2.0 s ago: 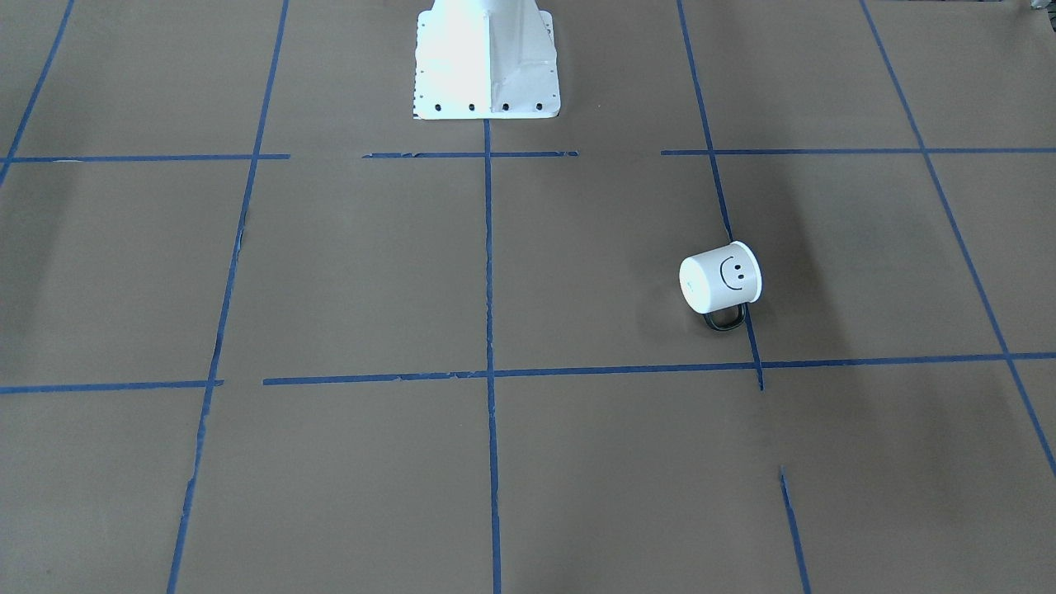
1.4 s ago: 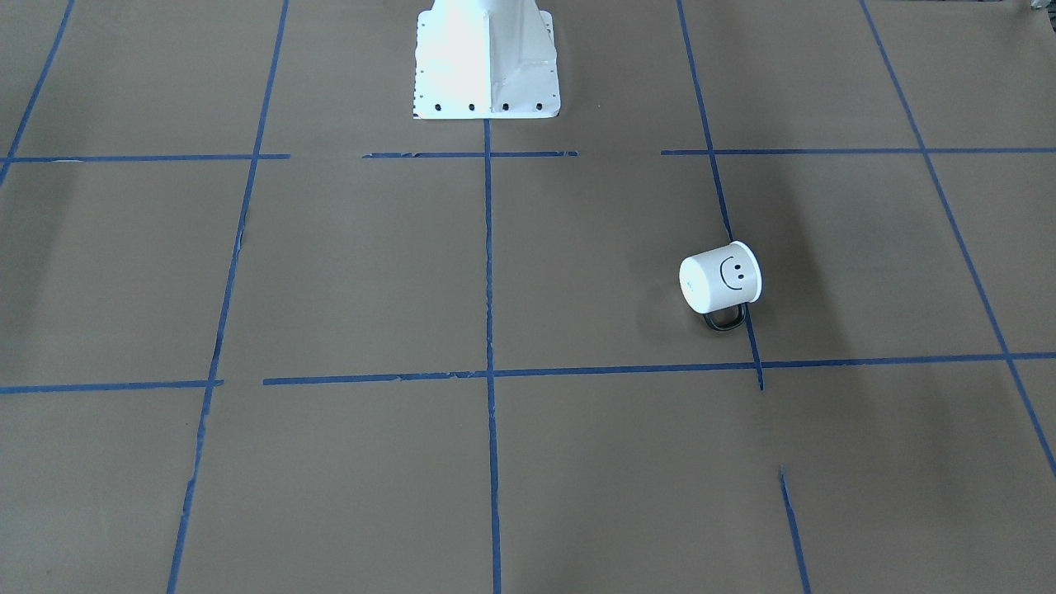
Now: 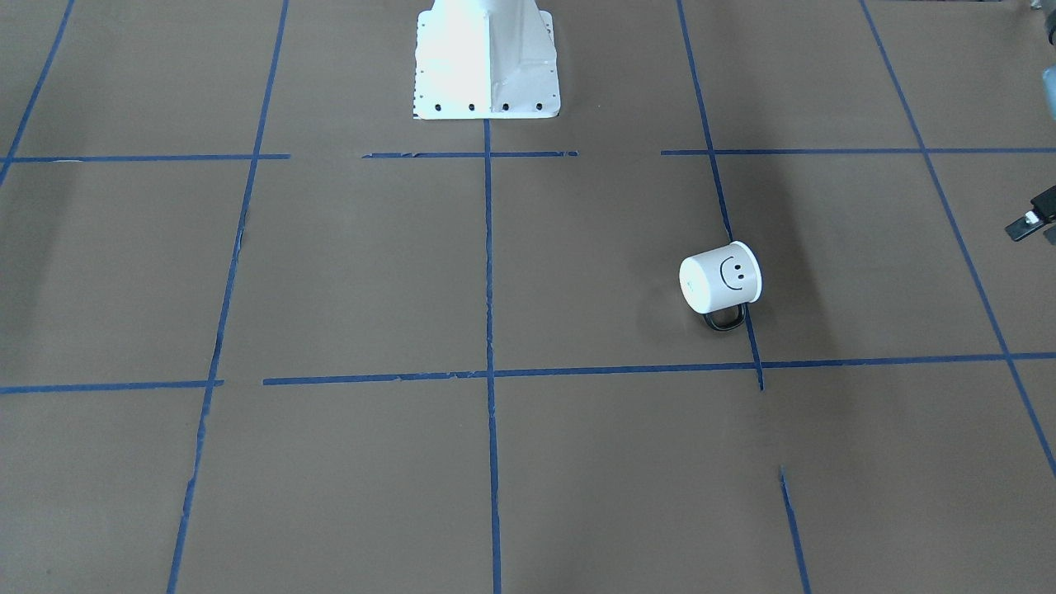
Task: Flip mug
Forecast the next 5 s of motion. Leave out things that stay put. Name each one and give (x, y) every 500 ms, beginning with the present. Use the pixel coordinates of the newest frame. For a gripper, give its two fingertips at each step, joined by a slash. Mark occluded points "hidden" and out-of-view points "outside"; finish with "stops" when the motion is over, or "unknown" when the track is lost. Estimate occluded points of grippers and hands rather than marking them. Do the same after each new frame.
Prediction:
white smiley mug with black handle: (721, 280) (721, 280) (721, 280) (721, 280) (719, 276) (717, 272) (707, 270) (675, 272) (643, 275) (599, 285) (551, 299)
robot's left gripper: (1039, 242)/(1004, 238) (933, 264)/(909, 264) (845, 271)/(840, 264) (778, 265)/(783, 251) (737, 271)/(739, 260) (717, 269)/(718, 259) (716, 257)/(716, 256) (709, 246)/(709, 245) (654, 257)/(654, 256) (575, 281)/(574, 281) (527, 293)/(525, 293)

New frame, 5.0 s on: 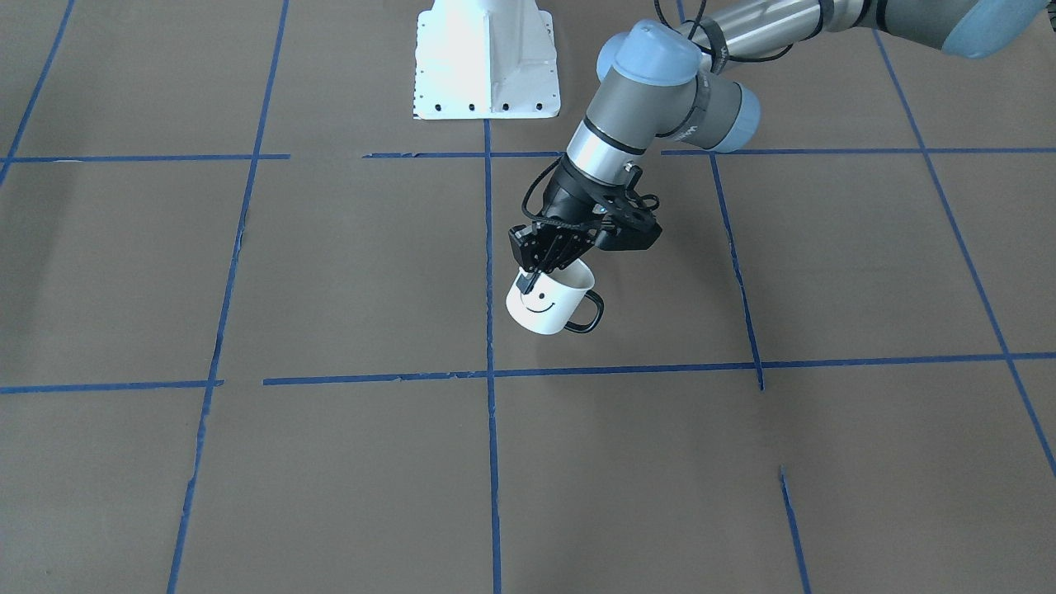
white smiley mug with black handle: (551, 299) (526, 297) (502, 295) (496, 295) (491, 295) (488, 295) stops
robot's left gripper: (527, 293)/(525, 293) (491, 296)/(487, 297) (471, 296)/(468, 297) (461, 303)/(458, 305) (461, 302)/(458, 304) (473, 293)/(444, 306) (488, 268)/(428, 291) (516, 226)/(443, 245) (695, 256)/(618, 268) (967, 268)/(884, 271) outside

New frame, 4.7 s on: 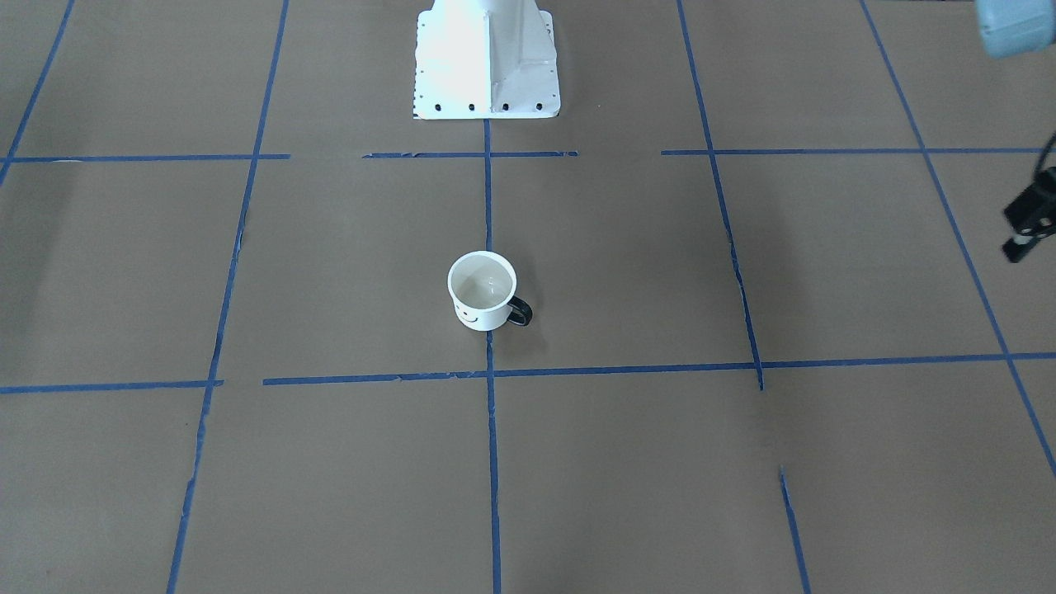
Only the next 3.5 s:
robot's left gripper: outside/(1012, 257) outside outside outside outside outside outside outside

